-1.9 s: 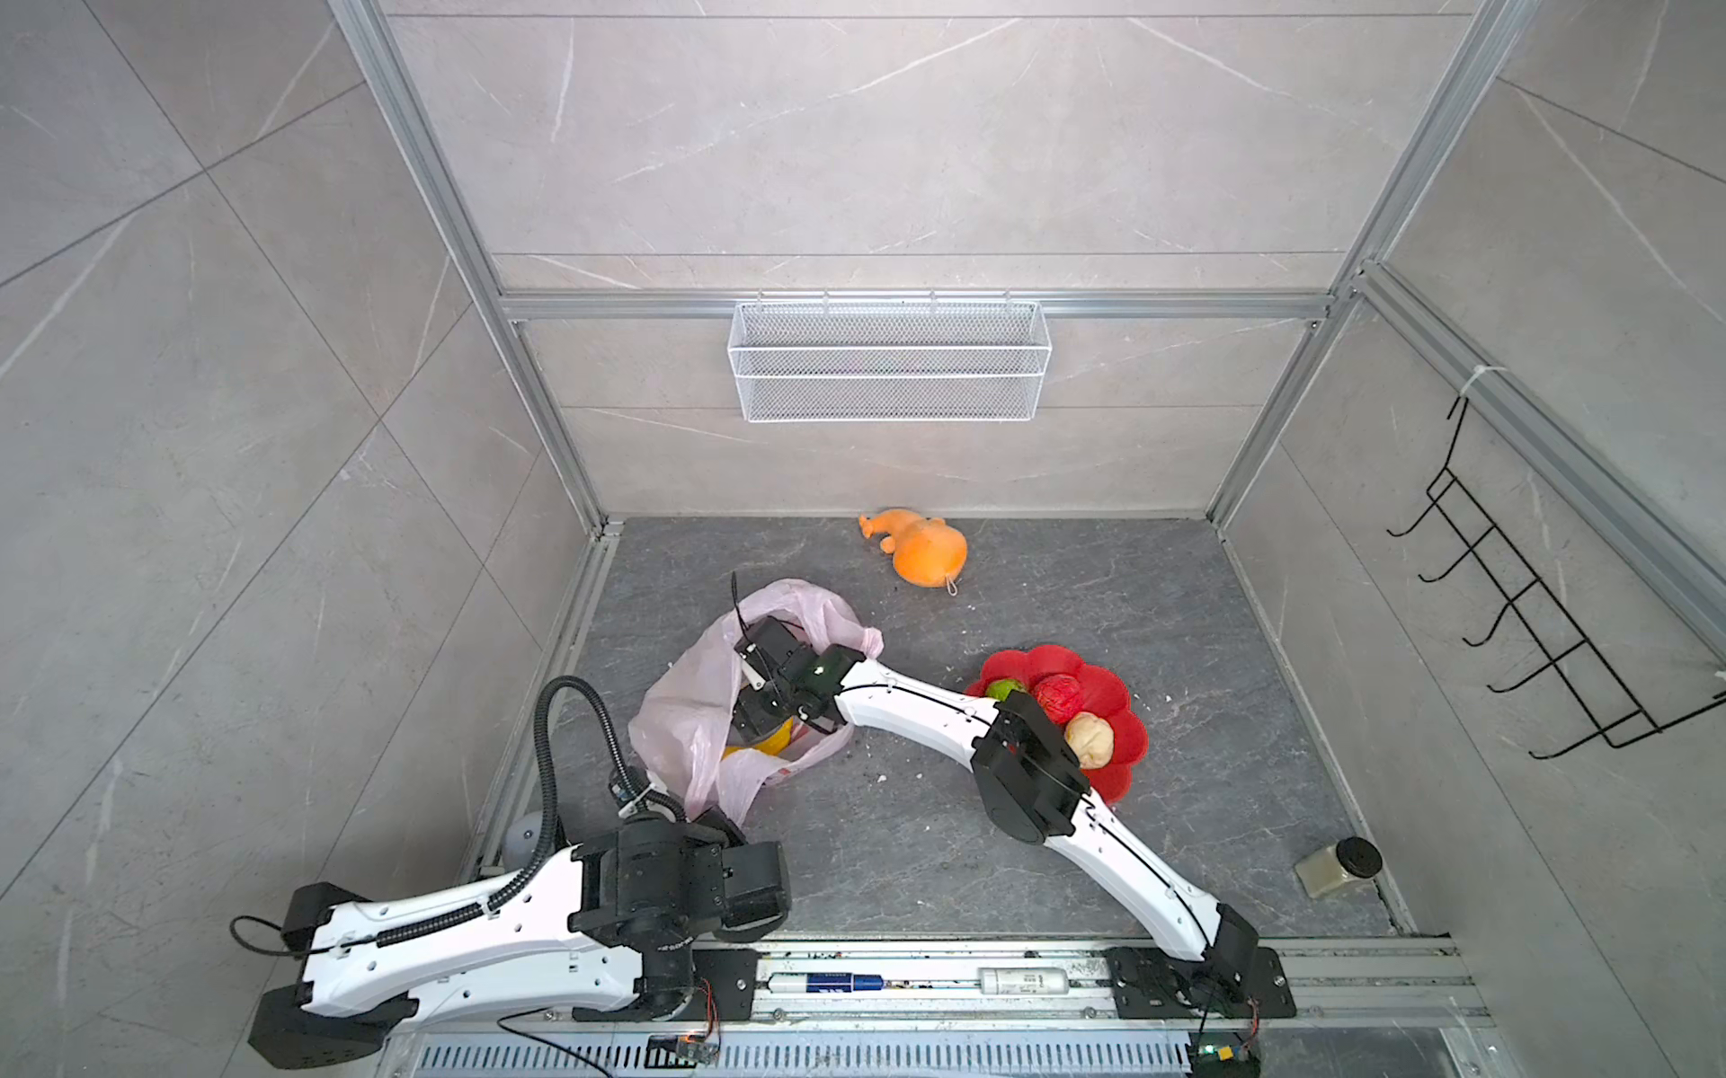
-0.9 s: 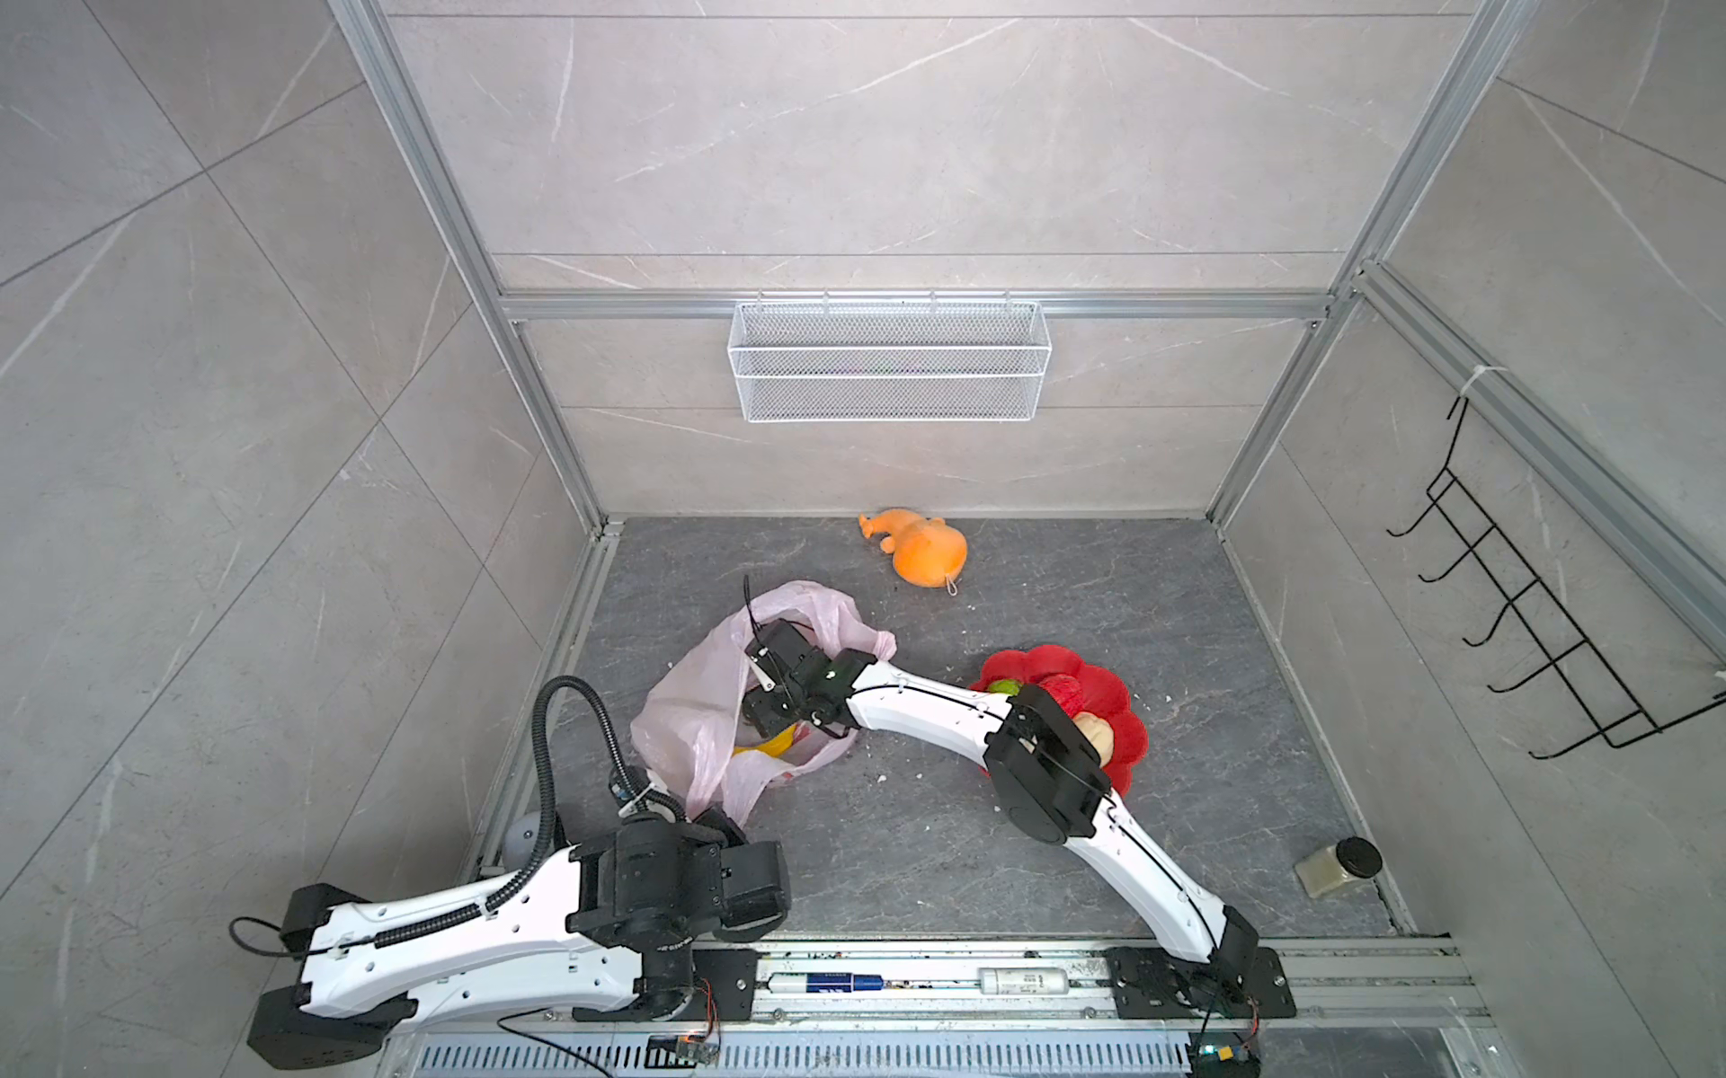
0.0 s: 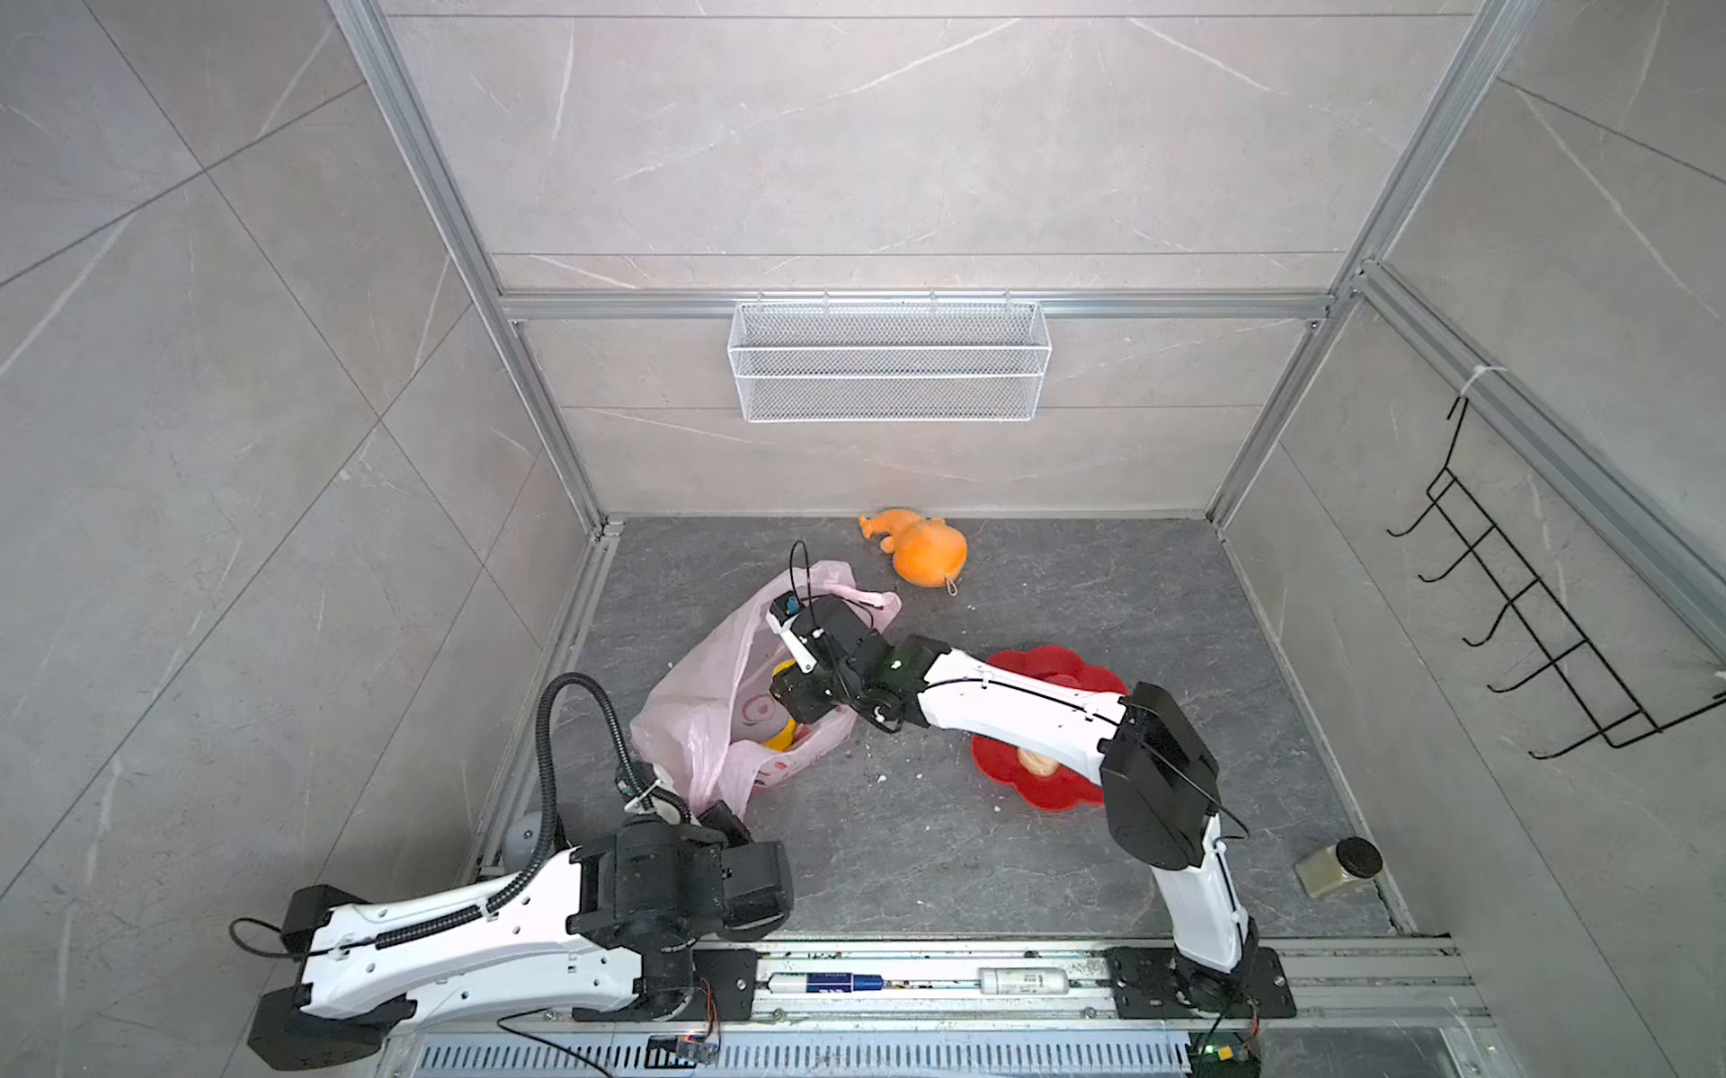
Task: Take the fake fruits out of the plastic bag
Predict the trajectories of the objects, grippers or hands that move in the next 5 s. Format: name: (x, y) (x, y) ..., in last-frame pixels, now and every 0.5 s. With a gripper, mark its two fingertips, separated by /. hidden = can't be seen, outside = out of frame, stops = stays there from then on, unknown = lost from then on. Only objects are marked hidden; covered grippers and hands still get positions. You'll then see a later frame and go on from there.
pink plastic bag: (747, 693) (752, 687) (762, 685) (766, 685) (766, 685) (766, 685) (768, 683) (769, 682) (765, 682) (763, 684) (799, 689)
yellow lemon: (790, 679) (847, 652) hidden hidden hidden (1006, 749) stops
robot's left gripper: (717, 832)/(718, 831) (740, 819)/(741, 818) (753, 808)/(754, 807) (755, 808)/(756, 807) (757, 809)/(759, 808) (757, 808)/(759, 808) (757, 774)/(758, 774) (754, 773)/(755, 772) (747, 777)/(749, 777) (730, 765)/(731, 765) (754, 654)/(756, 654)
robot's right gripper: (775, 691)/(805, 671) (825, 666)/(856, 643) (988, 683)/(1024, 676) (998, 738)/(1032, 732) (990, 742)/(1025, 736) (982, 745)/(1029, 736) (951, 692)/(1000, 678) (846, 626)/(891, 592) (799, 607)/(837, 579) (830, 603)/(831, 602) (875, 600)/(876, 599)

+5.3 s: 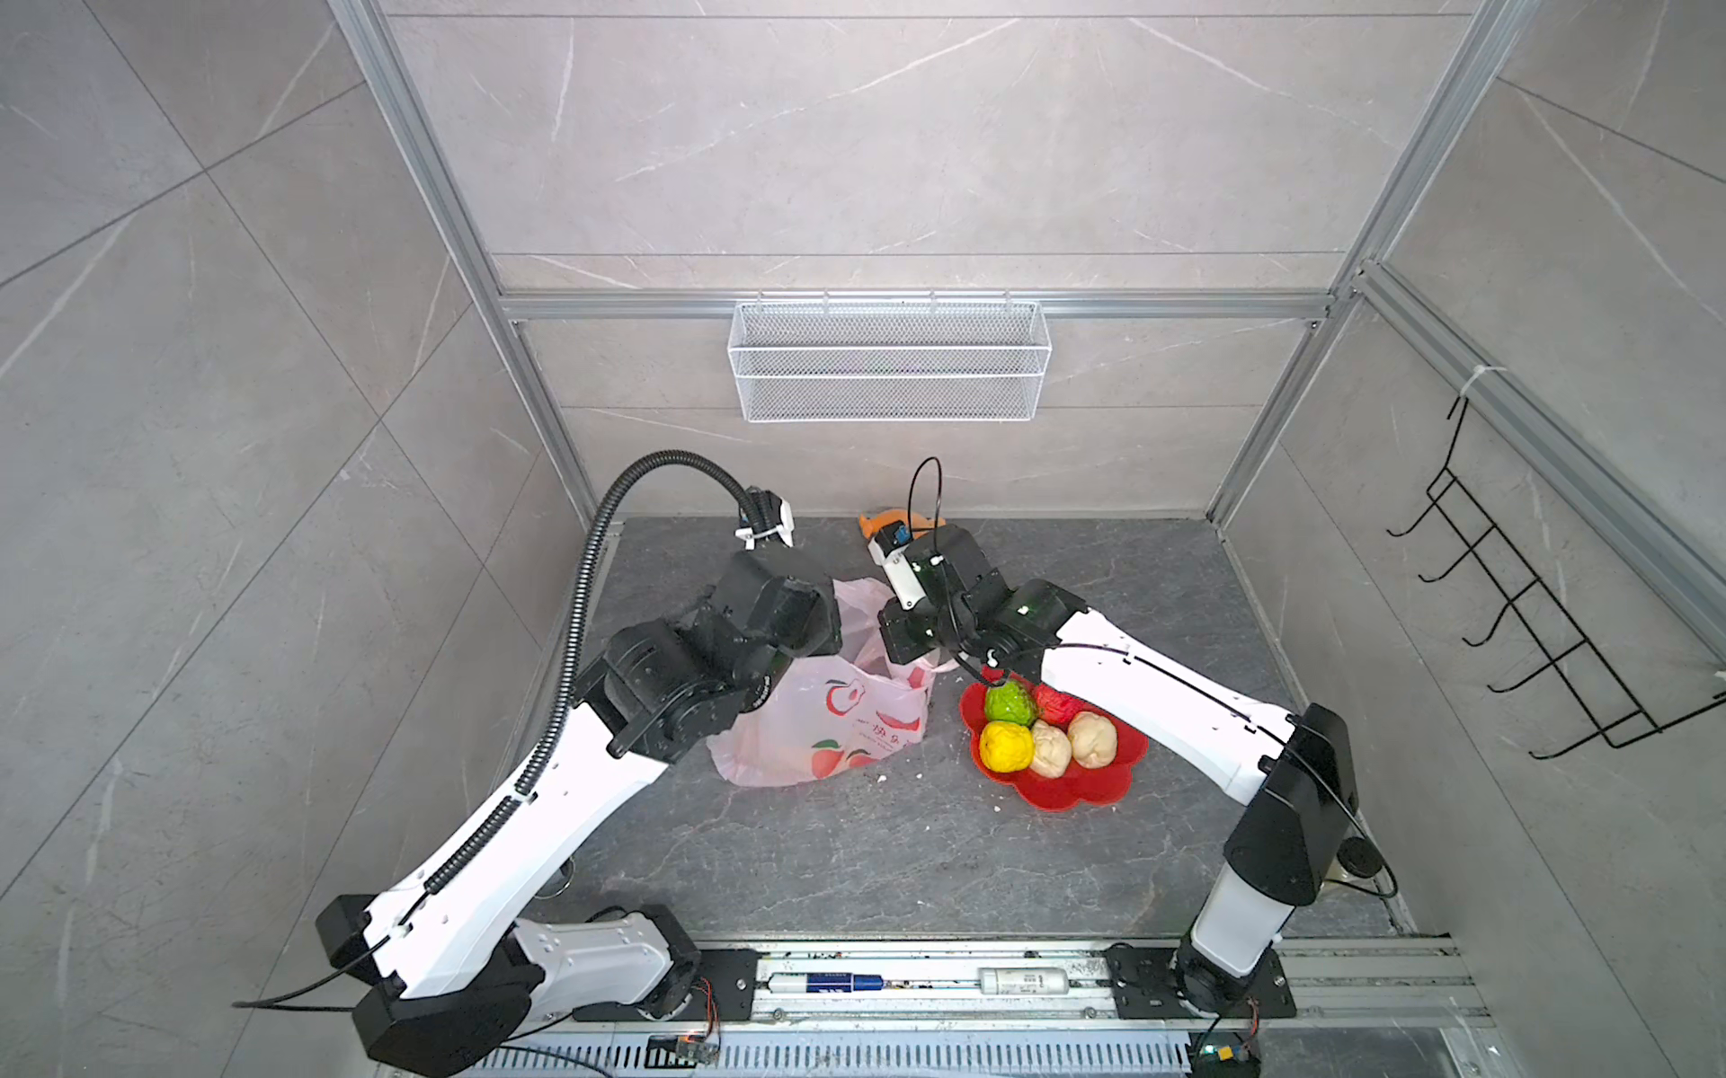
pink plastic bag: (823, 693) (819, 662) (838, 656) (829, 645) (835, 670) (837, 704) stops
robot's left gripper: (808, 589)/(810, 589) (821, 535)/(822, 535) (755, 644)/(757, 644) (760, 571)/(762, 571) (757, 697)/(758, 697) (750, 797)/(751, 796) (736, 838)/(738, 838) (765, 826)/(767, 826) (754, 831)/(756, 831) (742, 851)/(744, 850) (742, 849)/(743, 849)
robot's right gripper: (881, 620)/(882, 619) (883, 611)/(884, 610) (896, 578)/(897, 577) (879, 556)/(881, 555) (927, 641)/(929, 640) (941, 681)/(949, 678) (946, 702)/(984, 685) (908, 733)/(918, 726) (870, 744)/(875, 742) (859, 711)/(865, 709) (853, 676)/(863, 673)

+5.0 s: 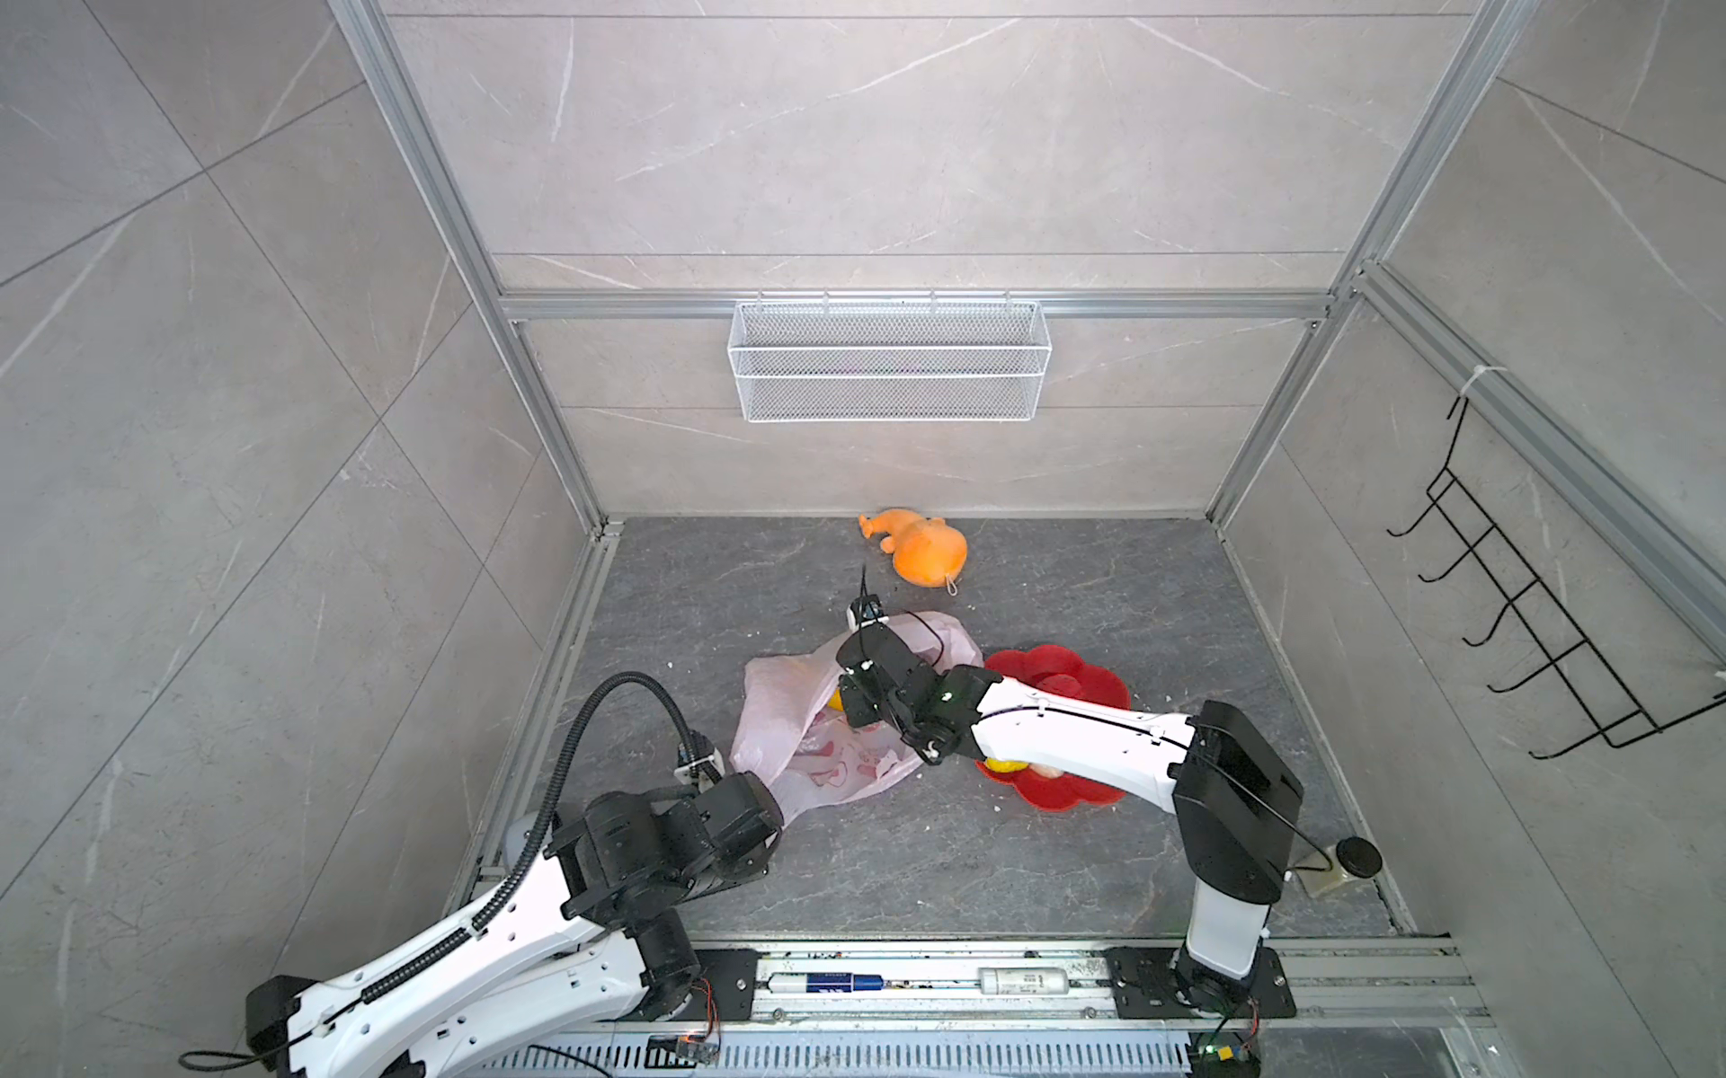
robot's left gripper: (742, 849)/(743, 849) (750, 814)/(751, 813) (750, 814)/(752, 813) (746, 823)/(748, 822) (747, 836)/(749, 835) (741, 816)/(743, 815) (747, 839)/(748, 838) (770, 843)/(771, 843) stops
robot's right gripper: (853, 676)/(863, 673) (873, 717)/(883, 710) (899, 759)/(900, 758) (891, 760)/(892, 759) (878, 742)/(878, 741) (882, 749)/(883, 748) (871, 715)/(872, 714) (864, 690)/(865, 690) (854, 670)/(875, 664) (842, 671)/(882, 662) (833, 661)/(877, 654)

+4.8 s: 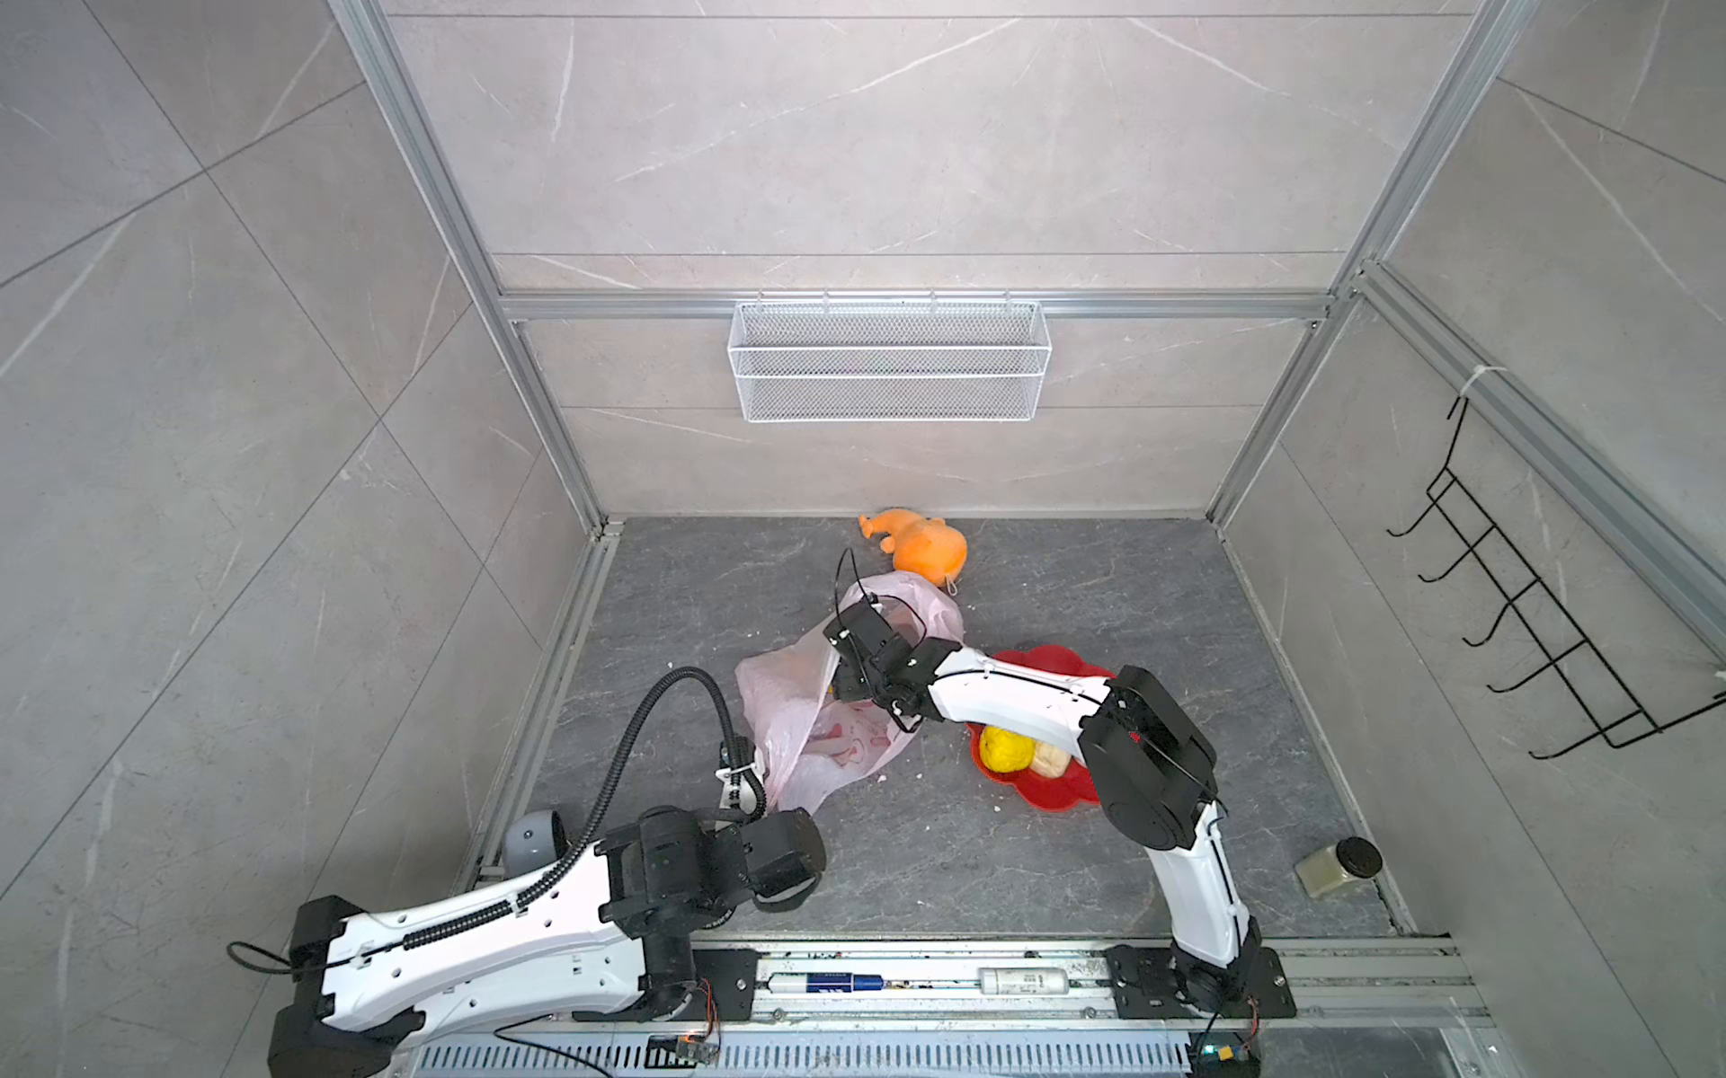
robot's right gripper: (838, 667)/(880, 659) (832, 653)/(877, 648) (825, 650)/(872, 645) (817, 646)/(865, 641) (806, 634)/(854, 630) (794, 637)/(838, 633) (789, 635)/(830, 631) (789, 633)/(827, 630) (789, 636)/(826, 633) (798, 640)/(829, 637) (806, 649)/(835, 644)

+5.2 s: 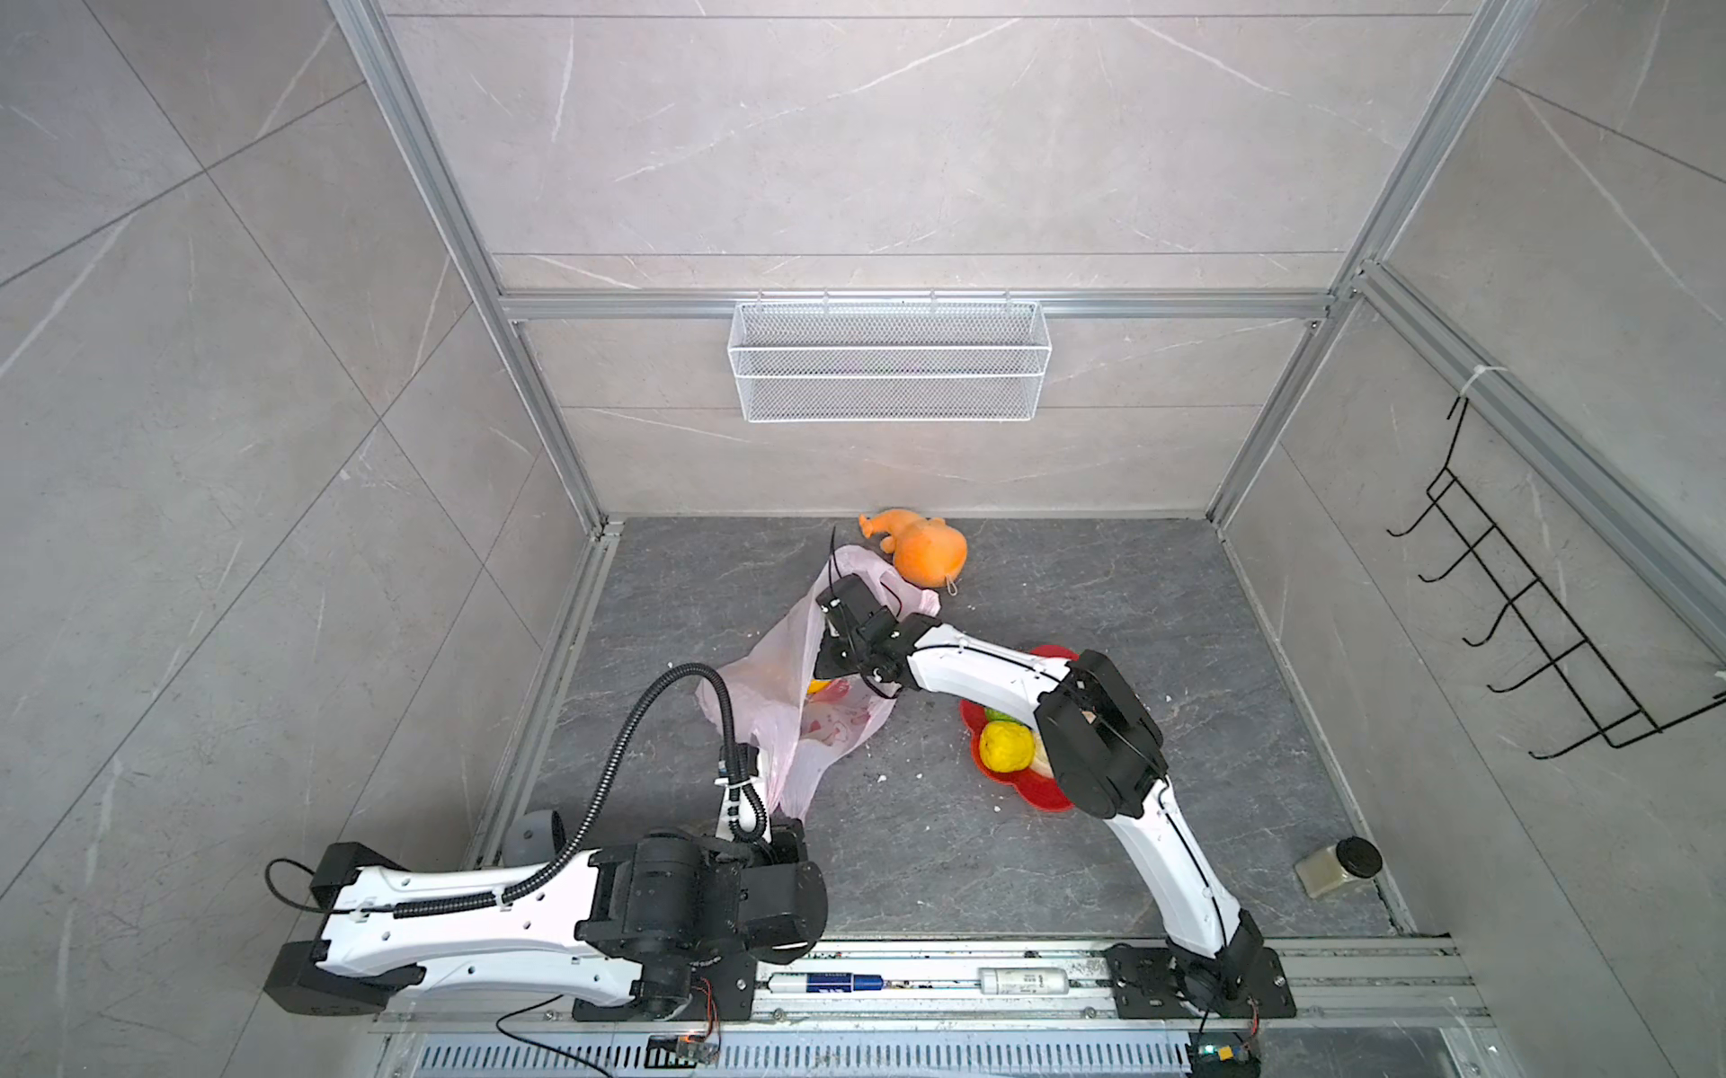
pink plastic bag: (814, 676) (819, 675) (818, 671) (821, 671) (825, 669) (829, 668) (832, 668) (844, 668) stops
bumpy green fruit: hidden (820, 654) (826, 676) (842, 699) (843, 702) (860, 704) (899, 705) (976, 695) (1048, 697) (1097, 686) (1105, 688)
robot's left gripper: (787, 826)/(789, 826) (796, 792)/(797, 792) (792, 775)/(794, 775) (787, 785)/(789, 785) (793, 793)/(794, 793) (797, 793)/(798, 792) (786, 780)/(787, 780) (773, 776)/(775, 776) (757, 770)/(759, 770) stops
robot's right gripper: (807, 654)/(837, 648) (800, 677)/(829, 668) (819, 694)/(850, 683) (844, 718)/(874, 704) (852, 729)/(880, 714) (854, 730)/(882, 713) (889, 734)/(918, 715) (980, 715)/(1012, 700) (1043, 719)/(1077, 713) (1089, 695)/(1123, 697) (1093, 700)/(1127, 704)

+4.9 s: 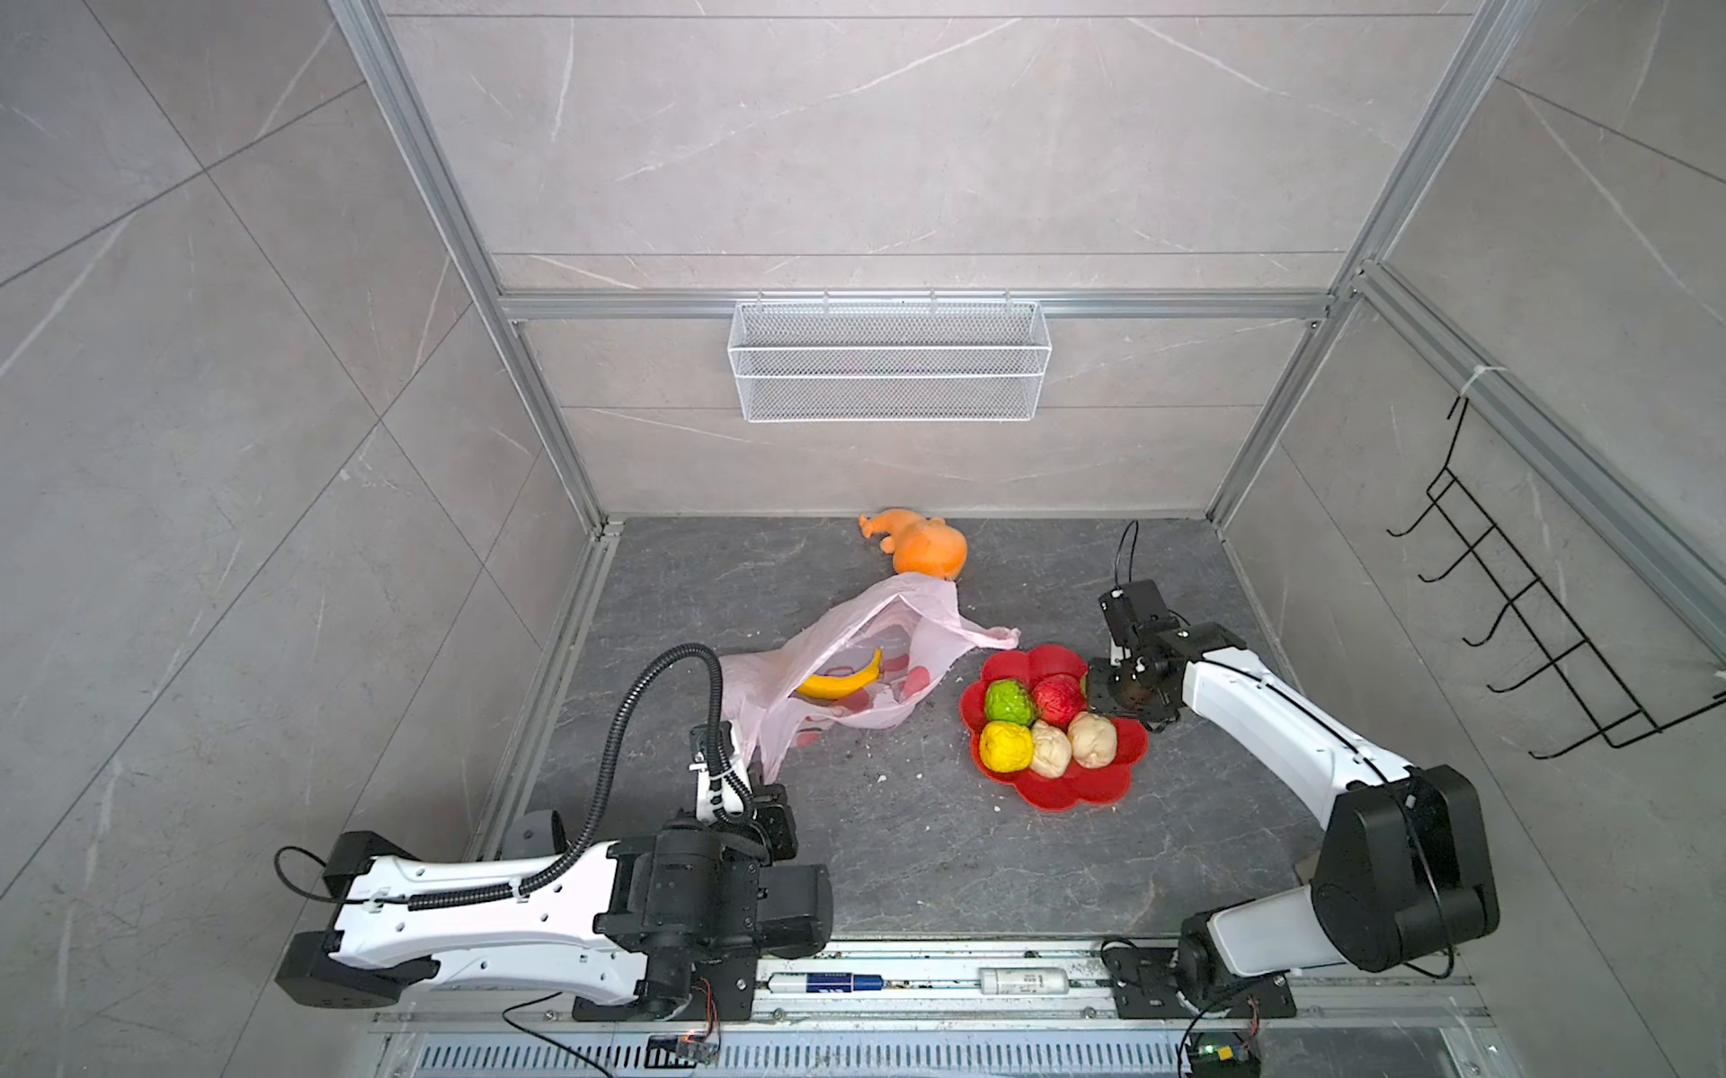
pink plastic bag: (852, 666) (852, 666) (852, 668) (848, 679) (847, 688) (847, 690) (833, 709) (831, 701) stops
robot's left gripper: (756, 769)/(758, 769) (756, 769)/(758, 769) (758, 771)/(760, 771) (750, 808)/(752, 808) (768, 832)/(769, 831) (773, 834)/(774, 833) (733, 817)/(735, 817) (737, 813)/(738, 813) (737, 791)/(738, 790) (733, 777)/(735, 776) (740, 774)/(742, 773)
robot's right gripper: (1093, 699)/(1127, 703) (1087, 699)/(1127, 704) (1079, 693)/(1137, 700) (1072, 692)/(1116, 689) (896, 730)/(918, 717) (837, 737)/(854, 730) (866, 758)/(883, 753) (851, 728)/(869, 720) (833, 738)/(850, 726) (848, 727)/(849, 726) (851, 749)/(851, 748)

